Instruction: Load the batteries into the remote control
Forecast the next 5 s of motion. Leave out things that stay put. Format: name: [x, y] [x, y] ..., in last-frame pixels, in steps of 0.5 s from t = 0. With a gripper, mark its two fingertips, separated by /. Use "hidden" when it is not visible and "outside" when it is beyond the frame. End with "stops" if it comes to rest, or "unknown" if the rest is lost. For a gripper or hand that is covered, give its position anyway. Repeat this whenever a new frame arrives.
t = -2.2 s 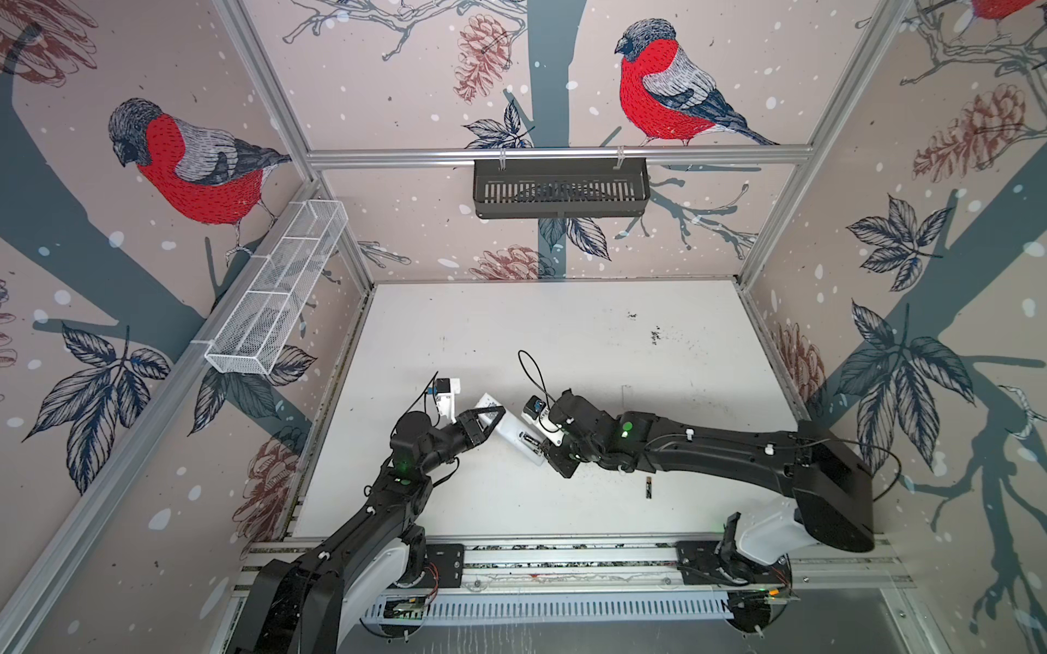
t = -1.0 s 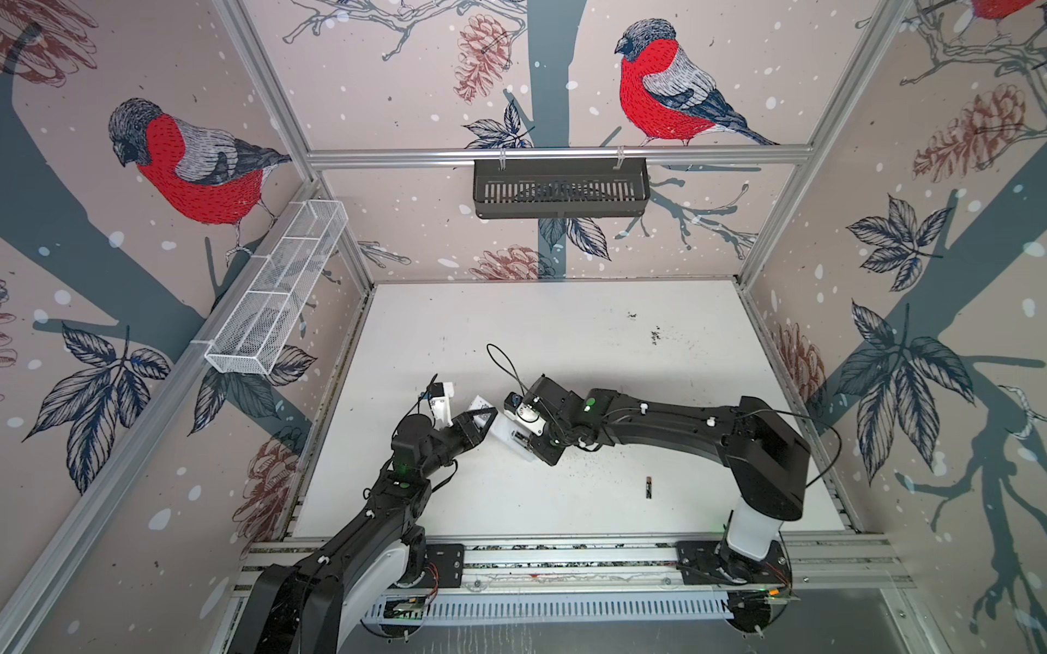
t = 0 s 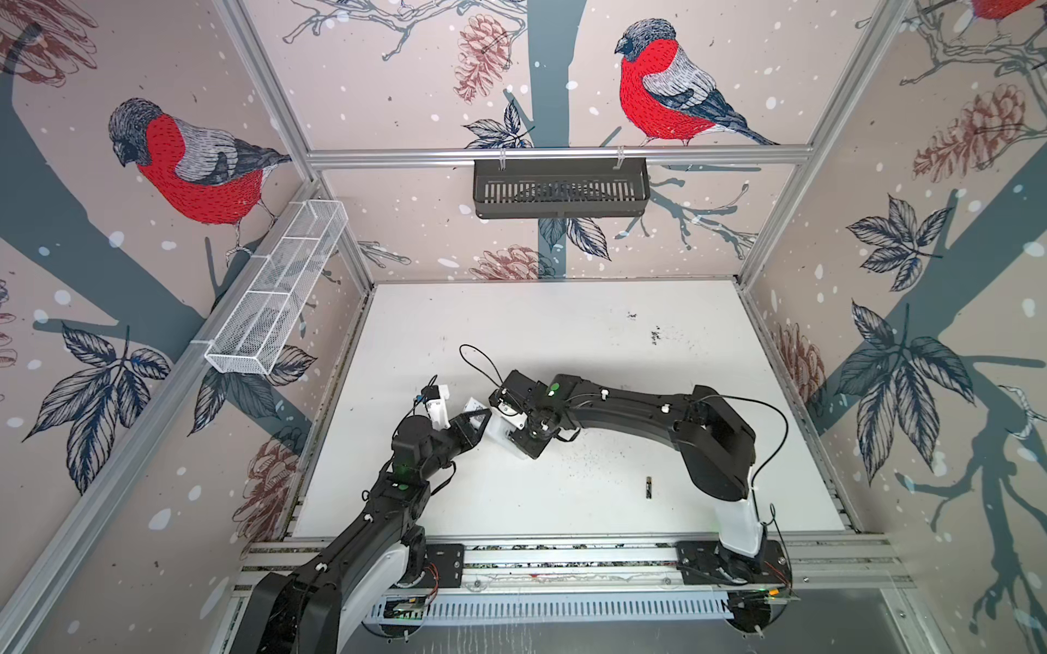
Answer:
white remote control: [497, 428] [496, 427] [496, 427] [494, 425] [498, 427] [502, 428] [510, 427] [518, 427] [524, 431] stops
small black battery: hidden hidden hidden [510, 433] [514, 436] [519, 438] [528, 438] [535, 441] [539, 449] [543, 456] [543, 456]
robot's left gripper: [488, 414]/[492, 411] [486, 413]/[490, 411] [486, 412]/[490, 410] [483, 412]/[488, 409] [482, 409]/[487, 407] [489, 413]/[493, 411] [497, 410]/[500, 408] [504, 411]/[507, 409] [516, 408]/[518, 407] [524, 413]/[525, 411] [523, 412]/[525, 411]
robot's right gripper: [525, 443]/[527, 440] [522, 441]/[524, 439] [522, 439]/[525, 437] [520, 440]/[522, 438] [519, 440]/[521, 438] [528, 450]/[532, 447] [543, 460]/[546, 457] [560, 453]/[572, 436] [560, 454]/[568, 431] [557, 467]/[561, 444] [553, 469]/[557, 450]

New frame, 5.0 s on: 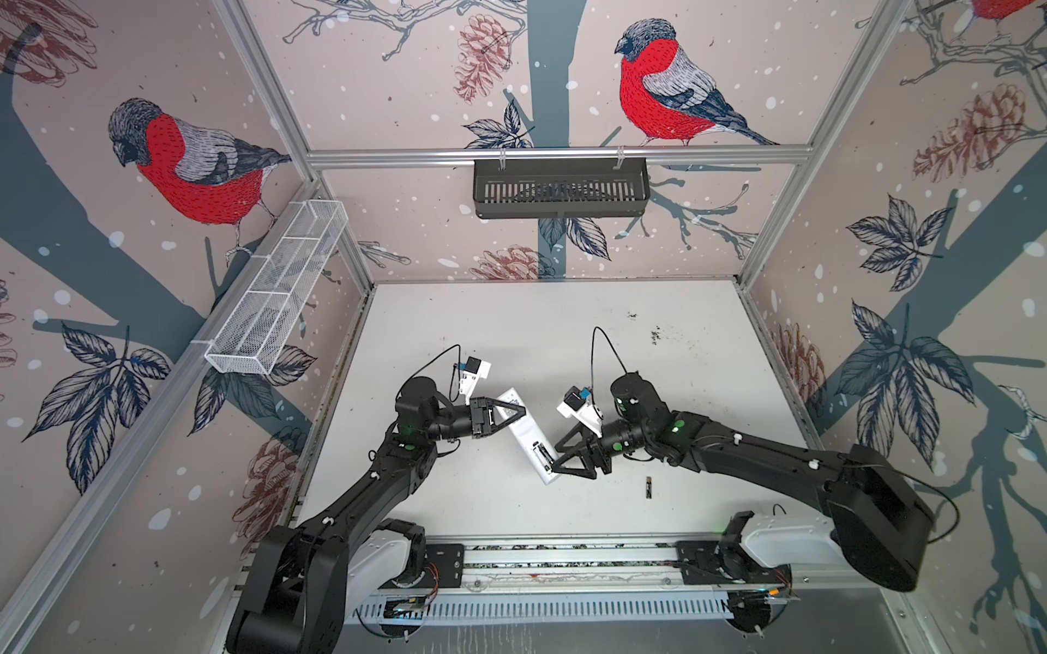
white remote control: [530, 435] [529, 435] [521, 429] [514, 429] [511, 430] [508, 436] [503, 434] [497, 432] [492, 426] [484, 422] [478, 419]
robot's left gripper: [523, 412]/[525, 411] [523, 411]/[524, 410] [515, 405]/[518, 404] [504, 411]/[509, 409] [504, 411]/[509, 410] [500, 416]/[506, 414] [492, 410]/[499, 408] [488, 410]/[495, 409] [483, 407]/[490, 405] [476, 404]/[483, 402] [467, 401]/[474, 399]
robot's right gripper: [553, 468]/[556, 450] [548, 462]/[551, 449] [548, 461]/[553, 445] [532, 453]/[545, 435] [521, 454]/[533, 439] [531, 451]/[541, 441] [538, 455]/[549, 446] [548, 464]/[566, 452] [549, 456]/[553, 451] [562, 465]/[564, 459] [557, 478]/[558, 471]

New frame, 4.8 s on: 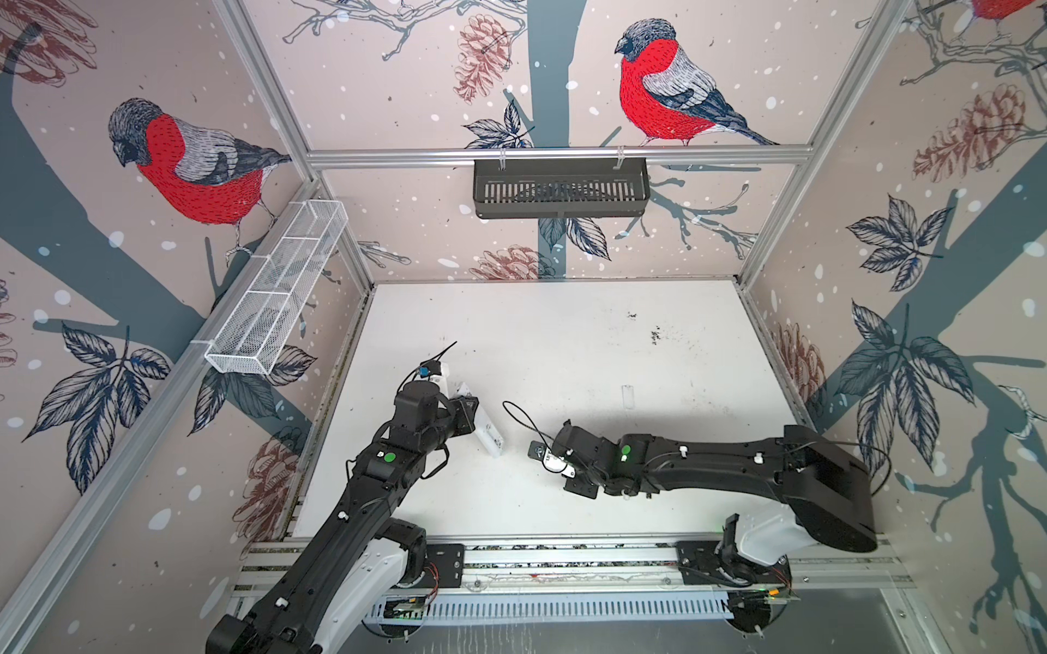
white remote control: [479, 420] [476, 418] [474, 417] [467, 411] stops
robot's left gripper: [470, 402]/[477, 400] [466, 401]/[473, 400] [462, 400]/[468, 398] [458, 397]/[464, 395] stops
robot's right gripper: [565, 468]/[567, 461] [547, 495]/[547, 480] [545, 515]/[560, 466] [547, 476]/[587, 471] [556, 472]/[582, 487] [546, 476]/[564, 487] [550, 478]/[562, 484] [543, 464]/[552, 466] [536, 470]/[555, 472] [543, 483]/[552, 484] [549, 482]/[553, 480]

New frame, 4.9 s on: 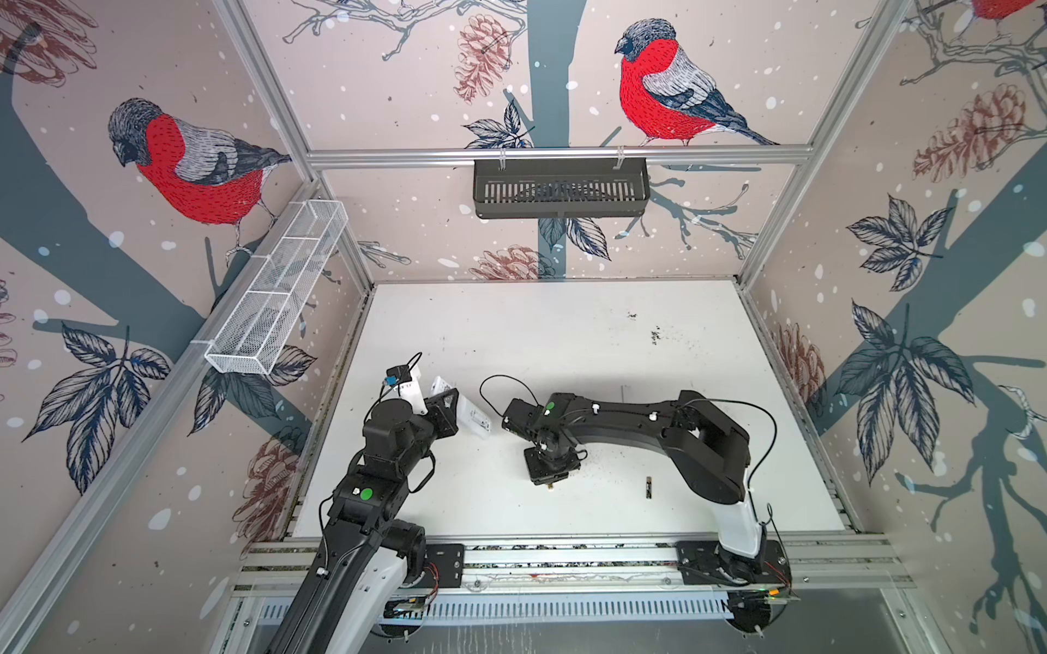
white remote control: [461, 407] [465, 409] [469, 410] [469, 410] [471, 410] [483, 417] [513, 438] stops
robot's left gripper: [449, 393]/[457, 391] [455, 395]/[462, 393] [458, 396]/[465, 394] [457, 397]/[464, 395] [457, 397]/[464, 395] [464, 398]/[471, 396] [507, 420]/[513, 420] [519, 422]/[524, 422] [518, 420]/[522, 419] [509, 418]/[512, 417] [507, 417]/[509, 414]
robot's right gripper: [548, 482]/[552, 480] [543, 488]/[555, 480] [545, 482]/[554, 475] [547, 482]/[559, 474] [554, 488]/[565, 479] [559, 482]/[564, 477] [569, 468]/[573, 465] [548, 477]/[551, 473] [547, 472]/[551, 468] [543, 467]/[548, 462] [538, 465]/[548, 457]

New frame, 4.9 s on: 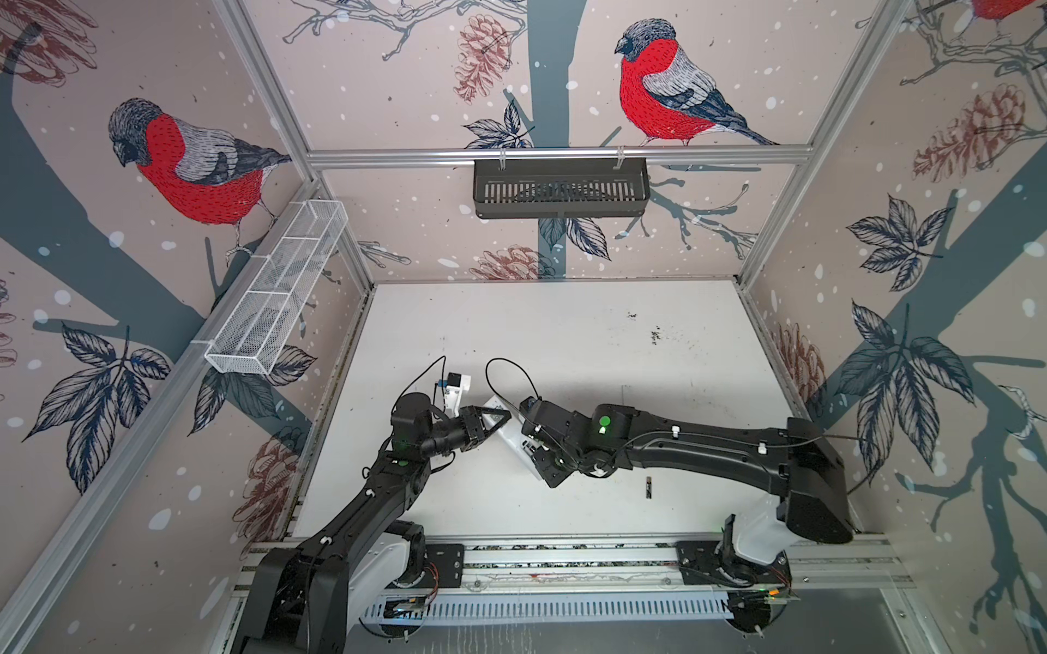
robot's right gripper: [540, 465]/[548, 458] [539, 464]/[549, 456] [540, 461]/[547, 454] [540, 462]/[546, 455] [540, 459]/[543, 456] [538, 456]/[540, 454] [536, 454]/[538, 452] [533, 452]/[535, 450] [531, 450]/[533, 448] [551, 438]/[563, 427] [553, 463]/[583, 434]

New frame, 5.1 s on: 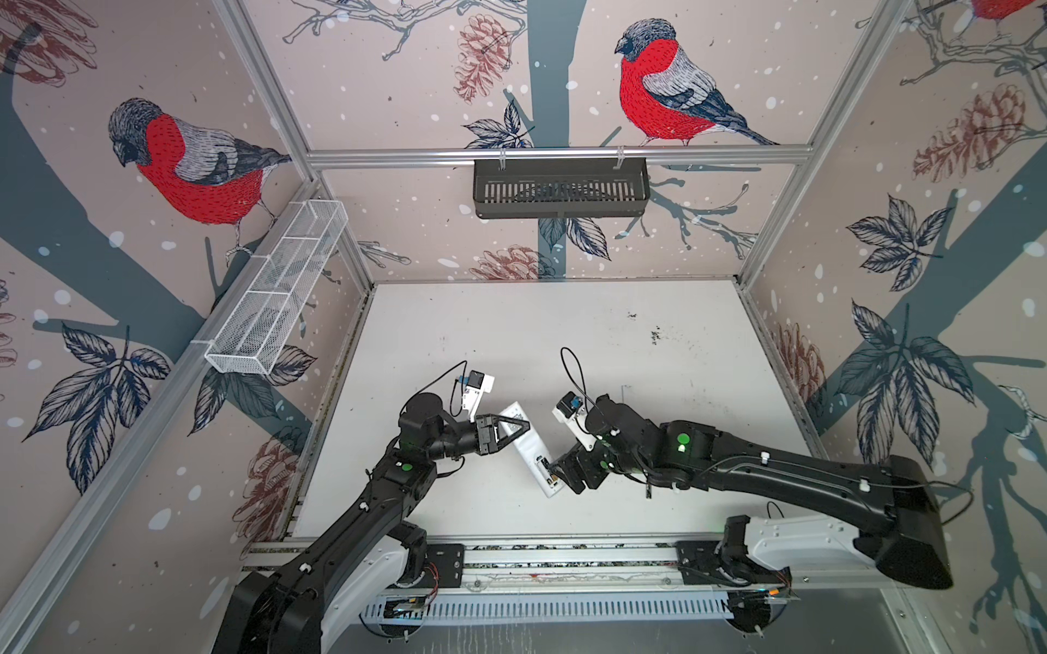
small black battery: [648, 487] [648, 487] [648, 487] [648, 487] [648, 487] [649, 487] [638, 481] hidden [556, 479] hidden hidden
robot's right gripper: [551, 469]/[576, 441] [550, 469]/[560, 457] [562, 463]/[597, 438] [639, 465]/[666, 466] [644, 476]/[658, 477] [643, 478]/[650, 478] [616, 460]/[621, 460] [559, 448]/[563, 445] [546, 461]/[549, 455] [543, 472]/[545, 466] [543, 476]/[549, 465]

